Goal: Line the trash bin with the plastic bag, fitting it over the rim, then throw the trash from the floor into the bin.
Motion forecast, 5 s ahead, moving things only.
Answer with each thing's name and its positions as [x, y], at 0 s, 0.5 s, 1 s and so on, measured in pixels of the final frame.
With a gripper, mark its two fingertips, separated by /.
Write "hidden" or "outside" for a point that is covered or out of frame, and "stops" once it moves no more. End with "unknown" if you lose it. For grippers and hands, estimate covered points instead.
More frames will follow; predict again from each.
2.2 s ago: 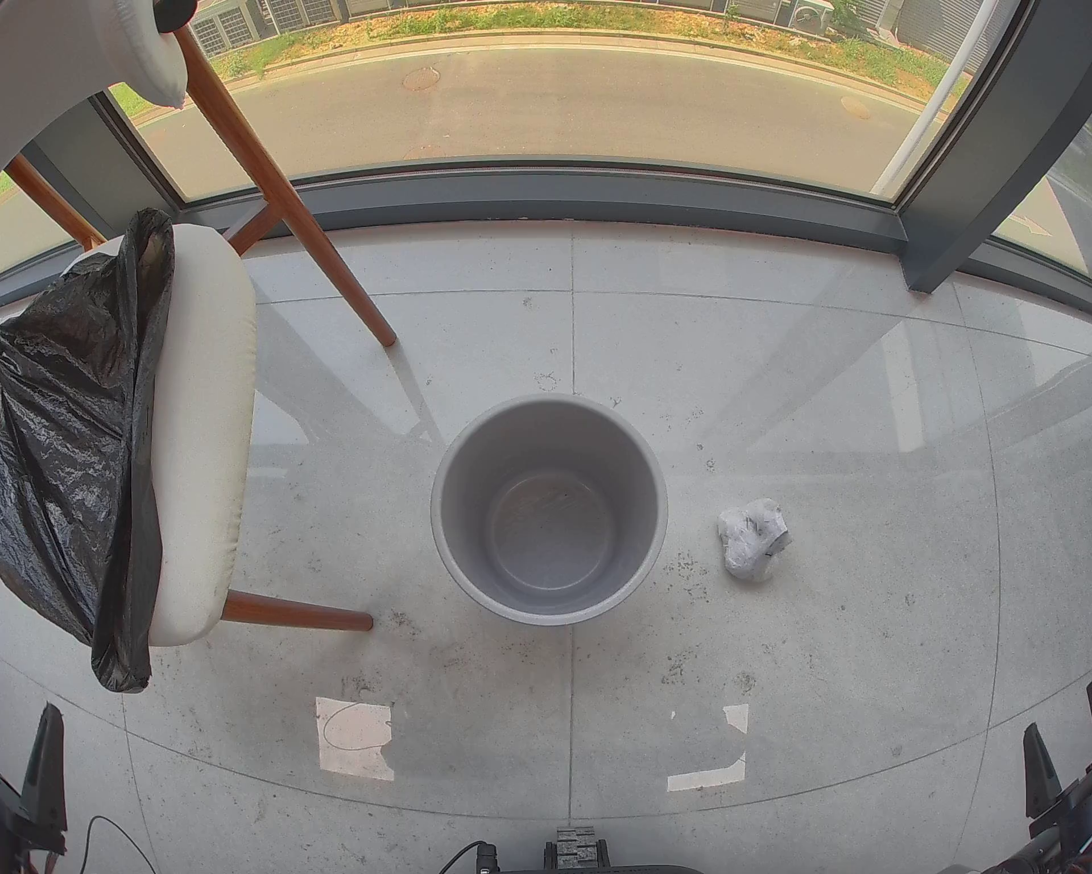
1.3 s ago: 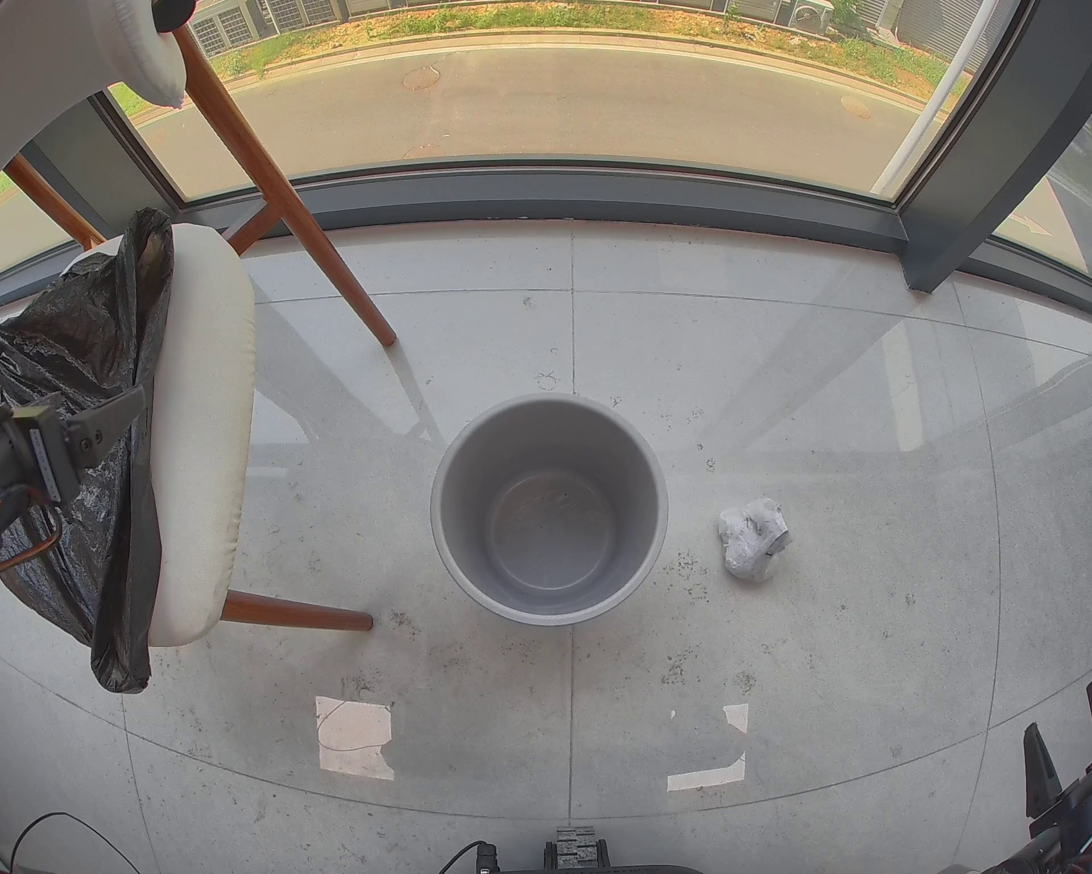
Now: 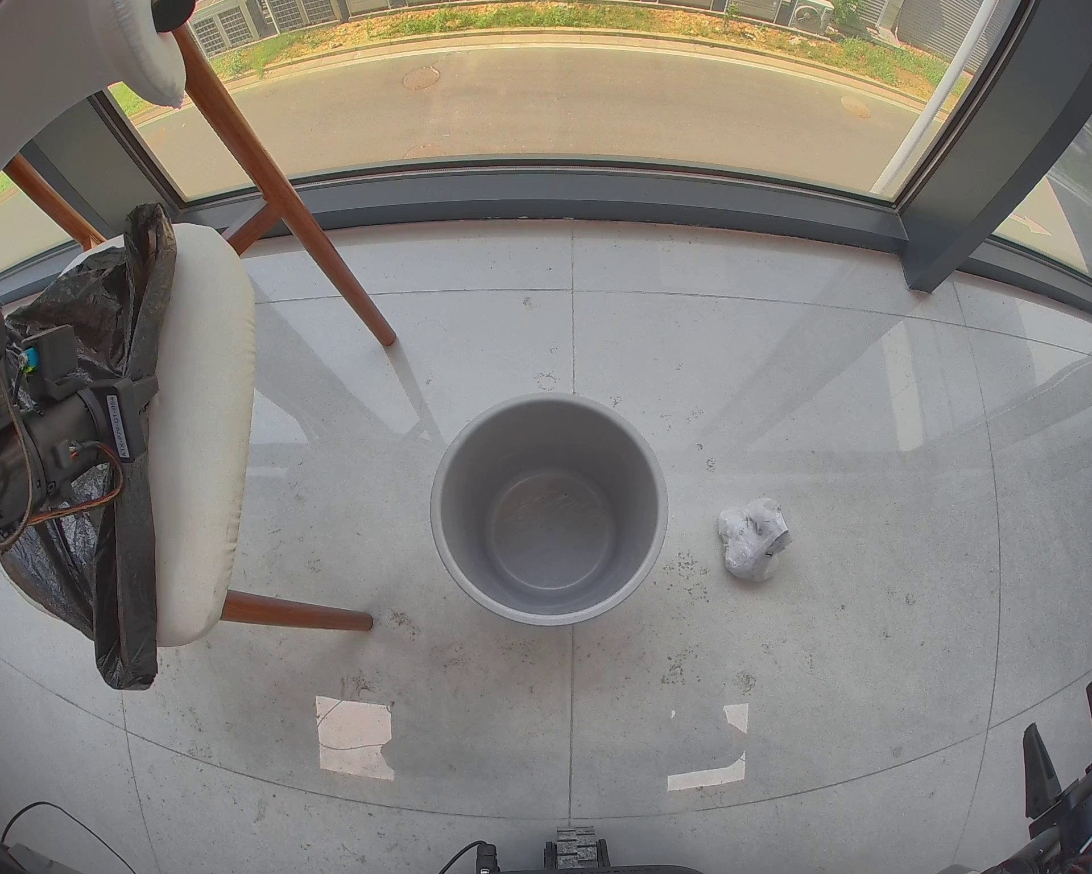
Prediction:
black plastic bag: [82, 439] [99, 437] [161, 419] [319, 430] [487, 477] [517, 538] [520, 503] [523, 501] [529, 509] [531, 509] [549, 509]
robot's left gripper: [150, 384]/[155, 384] [146, 404]/[150, 404] [211, 414]/[214, 415] [404, 430]/[410, 433] [581, 534]/[589, 538] [542, 572]/[549, 577] [536, 485]/[542, 490] [547, 495]/[552, 501] [564, 506]/[569, 512] [562, 508]/[568, 514] [559, 518]/[564, 524]
robot's right gripper: [1031, 726]/[1088, 689] [1027, 731]/[1086, 689] outside outside [1069, 255]/[1082, 307] [1012, 254]/[1040, 303] [928, 301]/[970, 335] [763, 361]/[836, 388] [634, 354]/[728, 379] [613, 380]/[710, 398] [643, 428]/[647, 428]

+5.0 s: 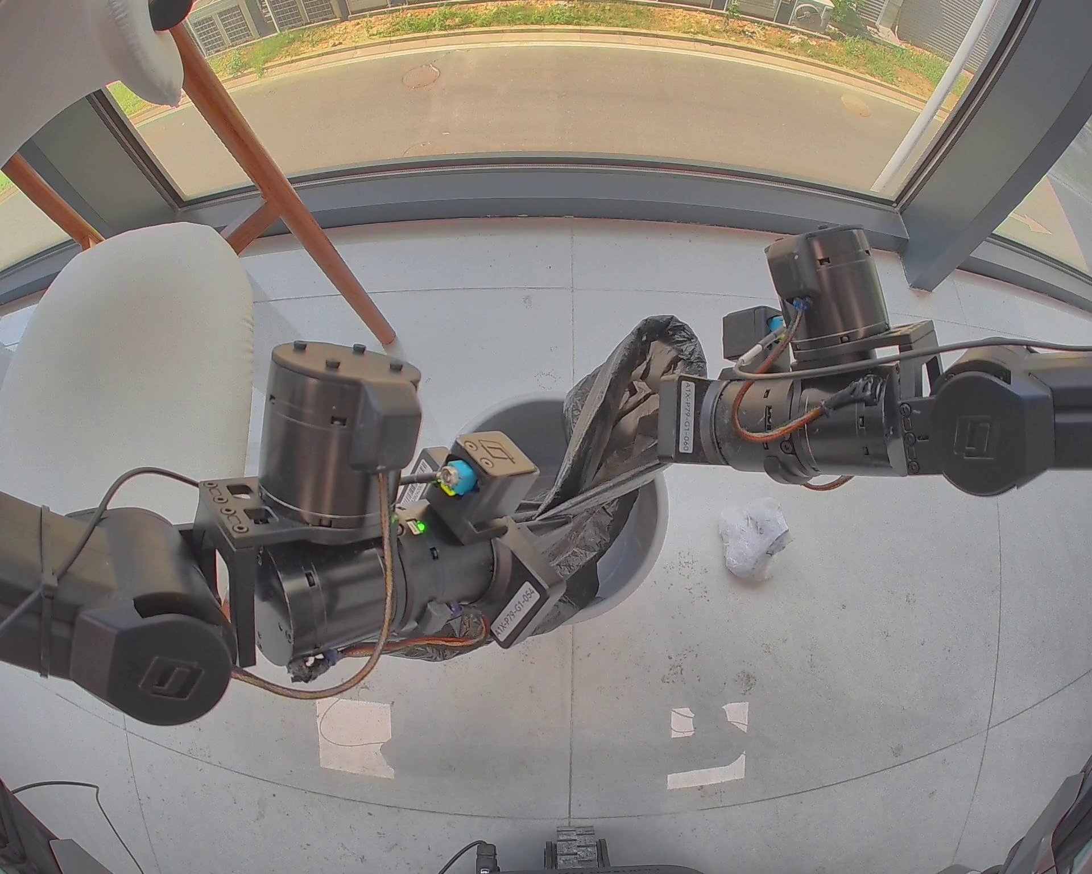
black plastic bag: [549, 509] [553, 492] [587, 505] [609, 515] [619, 520] [622, 521] [624, 522] [611, 513] [595, 502] [580, 495] [566, 494]
robot's left gripper: [559, 518]/[564, 524] [553, 491]/[559, 496] [597, 539]/[602, 544] [588, 531]/[675, 601] [586, 493]/[681, 546] [569, 516]/[662, 567] [608, 547]/[612, 549] [550, 459]/[555, 461] [508, 398]/[514, 399] [479, 382]/[484, 383] [462, 376]/[467, 378]
robot's right gripper: [643, 428]/[647, 428] [643, 401]/[647, 401] [666, 464]/[669, 463] [688, 481]/[692, 481] [685, 480]/[688, 480] [686, 482]/[690, 482] [693, 486]/[697, 485] [676, 440]/[679, 439] [683, 400]/[685, 399] [692, 389]/[700, 387] [664, 461]/[722, 423]

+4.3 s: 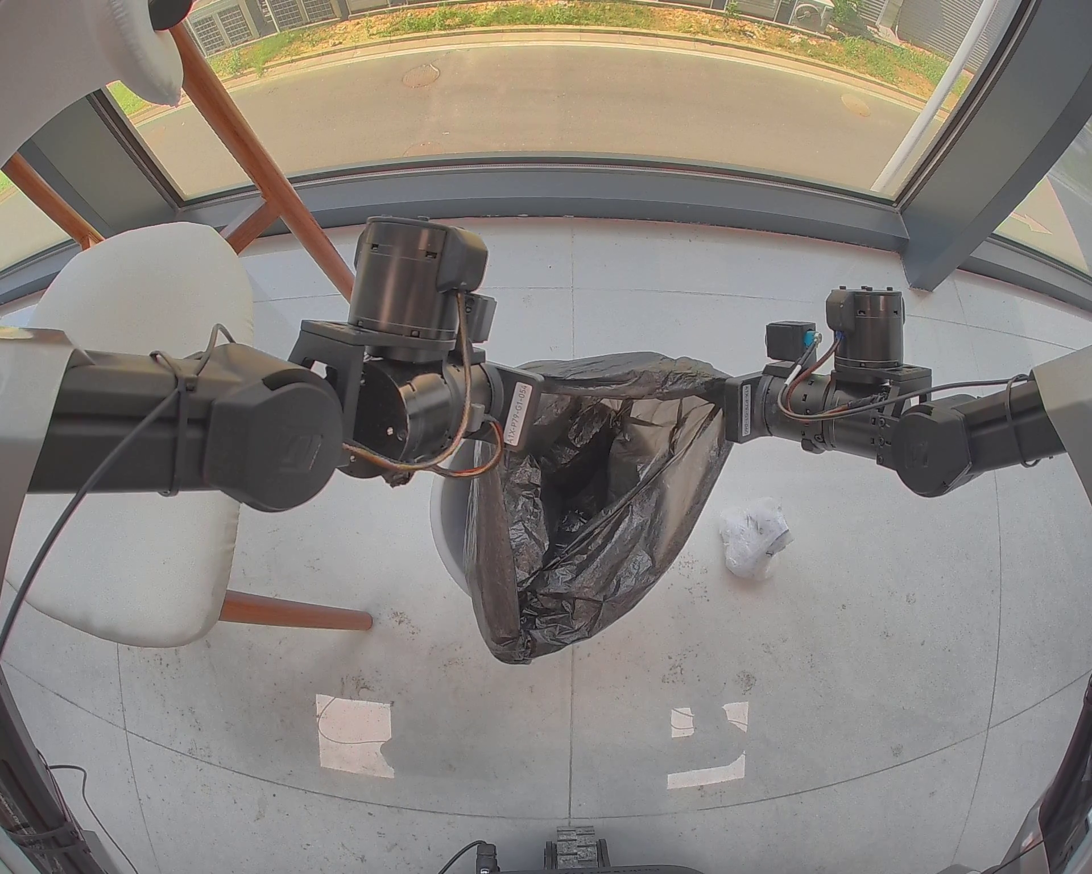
black plastic bag: [585, 495] [571, 494] [558, 494] [551, 493] [554, 492] [556, 492] [553, 494] [551, 497] stops
robot's left gripper: [494, 384]/[499, 385] [475, 382]/[481, 383] [435, 376]/[440, 376] [373, 354]/[449, 367] [384, 401]/[478, 428] [418, 428]/[514, 456] [350, 415]/[438, 439] [329, 409]/[415, 433] [337, 405]/[425, 431] [355, 401]/[449, 428] [403, 425]/[508, 463]
robot's right gripper: [696, 389]/[699, 389] [660, 451]/[720, 422] [684, 451]/[742, 411] [694, 447]/[753, 406] [694, 448]/[753, 408] [685, 449]/[744, 408] [684, 451]/[743, 411] [662, 413]/[724, 379] [642, 400]/[704, 372] [661, 363]/[724, 345] [811, 465]/[867, 458]

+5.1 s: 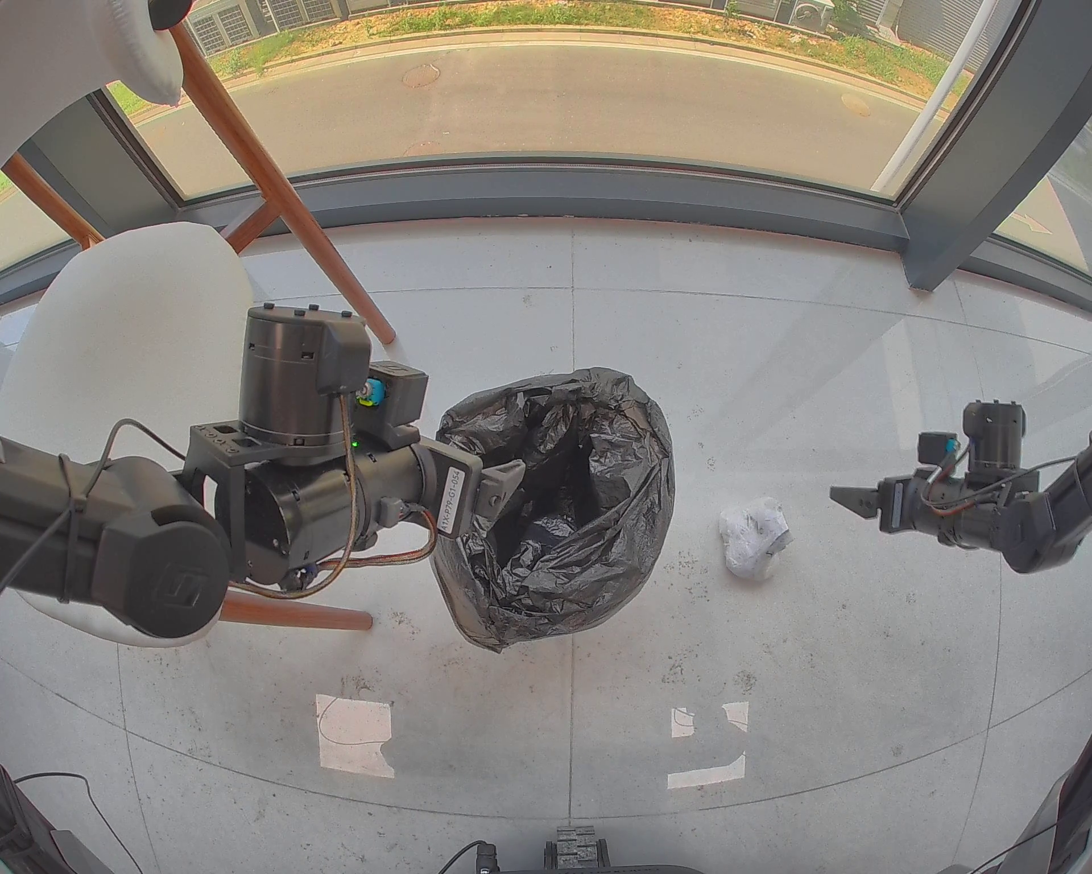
crumpled white paper: [752, 539] [752, 539] [752, 539] [763, 528] [788, 500] [814, 471] [729, 463] [644, 454] [572, 449] [550, 482] [543, 500]
robot's left gripper: [409, 429]/[515, 469] [411, 435]/[519, 477] [409, 423]/[517, 463] [406, 424]/[514, 463] [404, 439]/[510, 481] [389, 434]/[493, 477] [357, 418]/[461, 459] [340, 414]/[444, 455] [340, 412]/[445, 453] [336, 415]/[441, 456] [198, 394]/[302, 425]
robot's right gripper: [834, 493]/[889, 487] [804, 507]/[858, 503] [757, 508]/[811, 502] [743, 522]/[796, 517] [771, 530]/[776, 530] [821, 465]/[826, 465] [745, 443]/[750, 441] [628, 398]/[635, 396] [579, 434]/[585, 431] [554, 441]/[626, 414] [785, 392]/[852, 376]

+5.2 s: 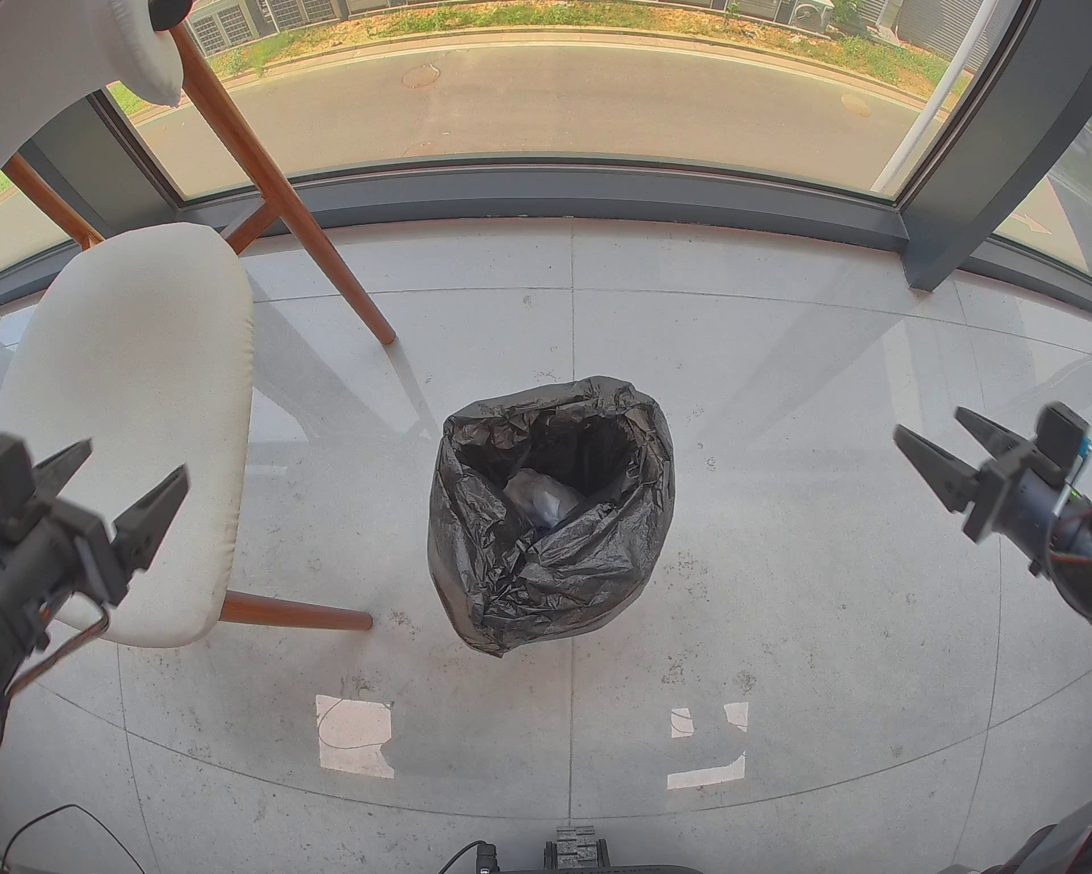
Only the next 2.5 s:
robot's left gripper: [93, 451]/[184, 477] [13, 662]/[92, 699] [44, 728]/[120, 764] [53, 735]/[132, 776] stops
robot's right gripper: [898, 434]/[956, 418] [1016, 568]/[1068, 541] [1013, 723]/[1074, 680] [1025, 727]/[1083, 693] stops

